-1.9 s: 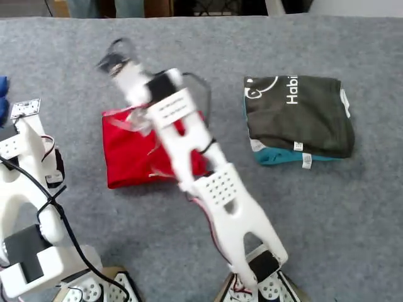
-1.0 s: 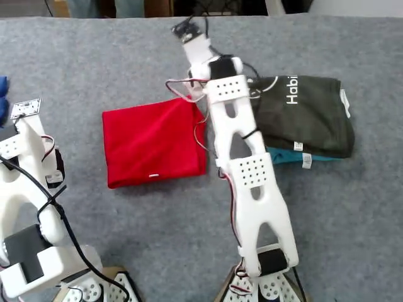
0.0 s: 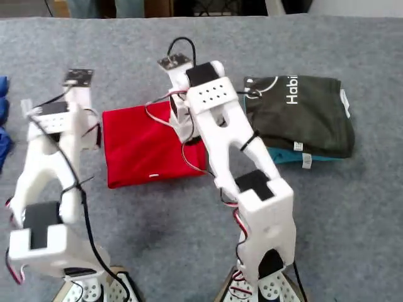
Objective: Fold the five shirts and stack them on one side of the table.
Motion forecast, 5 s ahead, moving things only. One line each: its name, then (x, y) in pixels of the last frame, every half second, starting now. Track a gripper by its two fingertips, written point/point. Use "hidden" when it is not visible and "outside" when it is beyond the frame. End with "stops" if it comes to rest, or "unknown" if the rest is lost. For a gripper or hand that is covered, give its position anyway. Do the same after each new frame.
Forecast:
left gripper: (101, 143)/(94, 144) (123, 136)/(117, 136) (122, 131)/(116, 131) (127, 143)/(121, 142) (136, 166)/(130, 165) (124, 174)/(118, 172) (118, 168)/(112, 168) (125, 170)/(119, 170) (119, 149)/(113, 150) (115, 126)/(109, 126) (116, 121)/(110, 121)
right gripper: (186, 140)/(192, 137) (201, 159)/(208, 157) (203, 135)/(209, 132) (202, 123)/(208, 121) (200, 120)/(206, 117) (198, 116)/(204, 114) (198, 117)/(204, 115) (197, 120)/(203, 117) (198, 114)/(204, 111) (198, 122)/(207, 120) (195, 144)/(208, 145)

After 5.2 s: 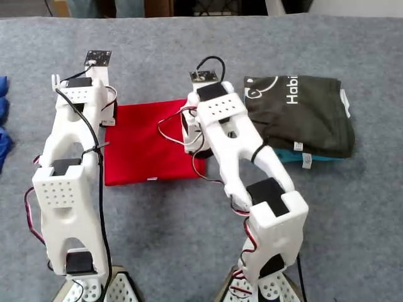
left gripper: (116, 120)/(110, 120) (116, 120)/(110, 120) (117, 120)/(111, 120) (105, 127)/(100, 128) (91, 136)/(85, 137) (79, 143)/(73, 144) (79, 143)/(73, 143) (80, 141)/(73, 142) (90, 132)/(81, 136) (118, 119)/(106, 124) (121, 111)/(108, 117)
right gripper: (193, 150)/(207, 151) (188, 157)/(201, 158) (196, 156)/(210, 158) (191, 155)/(207, 159) (182, 155)/(200, 160) (176, 155)/(195, 161) (175, 158)/(193, 163) (178, 157)/(193, 162) (186, 158)/(192, 159) stops

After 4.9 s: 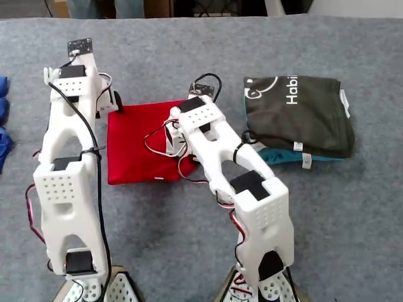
red folded shirt: (157, 142) (157, 142) (158, 140) (168, 135) (212, 121) (257, 106) (293, 96) (296, 104) (297, 108) stops
left gripper: (121, 111)/(107, 117) (124, 112)/(110, 116) (122, 109)/(113, 111) (128, 102)/(124, 103) (172, 87)/(168, 87) (216, 71)/(213, 70) (251, 60)/(246, 57) (247, 64)/(238, 59) (183, 61)/(171, 60) (78, 53)/(64, 62) outside
right gripper: (186, 158)/(192, 159) (186, 158)/(192, 159) (188, 156)/(193, 158) (198, 152)/(204, 154) (243, 141)/(248, 142) (287, 129)/(293, 131) (323, 120)/(329, 123) (324, 123)/(330, 125) (324, 123)/(332, 126) (322, 121)/(334, 126) (289, 100)/(302, 103)

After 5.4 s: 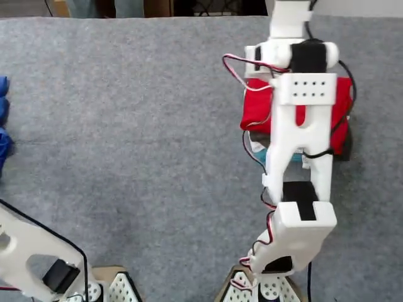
blue printed shirt: (3, 125) (3, 127) (26, 144) (61, 149) (79, 148) (79, 148) (79, 148) (83, 148) (89, 147) stops
left gripper: outside outside (116, 136)/(111, 137) (154, 125)/(147, 124) (132, 81)/(117, 87) outside outside outside outside outside outside
right gripper: (262, 84)/(277, 85) (254, 93)/(269, 93) (260, 92)/(275, 93) (271, 92)/(286, 94) (267, 94)/(283, 95) (221, 125)/(234, 122) (153, 176)/(163, 166) (142, 187)/(150, 177) (170, 173)/(175, 166) (177, 181)/(181, 174) (169, 205)/(174, 193)

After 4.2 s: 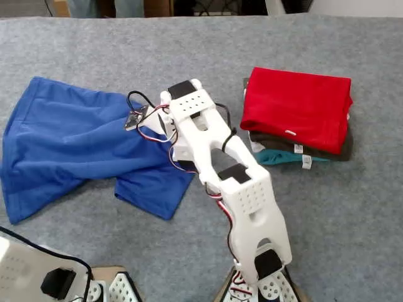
left gripper: outside outside outside outside outside outside outside outside (17, 198)/(9, 210) (14, 192)/(10, 202) (16, 191)/(13, 194)
right gripper: (181, 167)/(185, 162) (173, 191)/(178, 182) (166, 215)/(171, 201) (162, 221)/(166, 205) (162, 222)/(165, 206) (161, 216)/(163, 204) (162, 203)/(164, 196) (163, 187)/(165, 181) (163, 177)/(166, 171) (162, 177)/(166, 172) (160, 165)/(164, 160)

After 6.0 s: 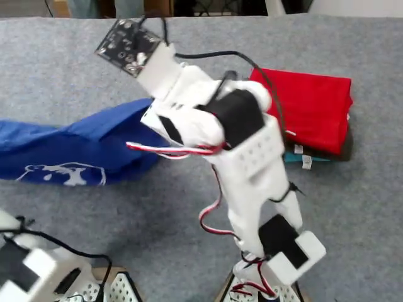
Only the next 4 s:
blue printed shirt: (79, 148) (84, 147) (80, 168) (85, 174) (88, 169) (92, 164) (97, 159) (100, 157) (94, 166)
left gripper: outside outside outside (29, 132)/(25, 134) (55, 114)/(51, 117) (50, 139)/(43, 144) (44, 164)/(36, 170) (36, 189)/(28, 196) (22, 215)/(17, 219)
right gripper: (150, 106)/(156, 101) (157, 90)/(163, 81) (157, 107)/(163, 100) (168, 115)/(173, 110) (180, 109)/(184, 105) (182, 107)/(187, 103) (185, 105)/(189, 101) (186, 102)/(191, 99) (185, 95)/(190, 91)

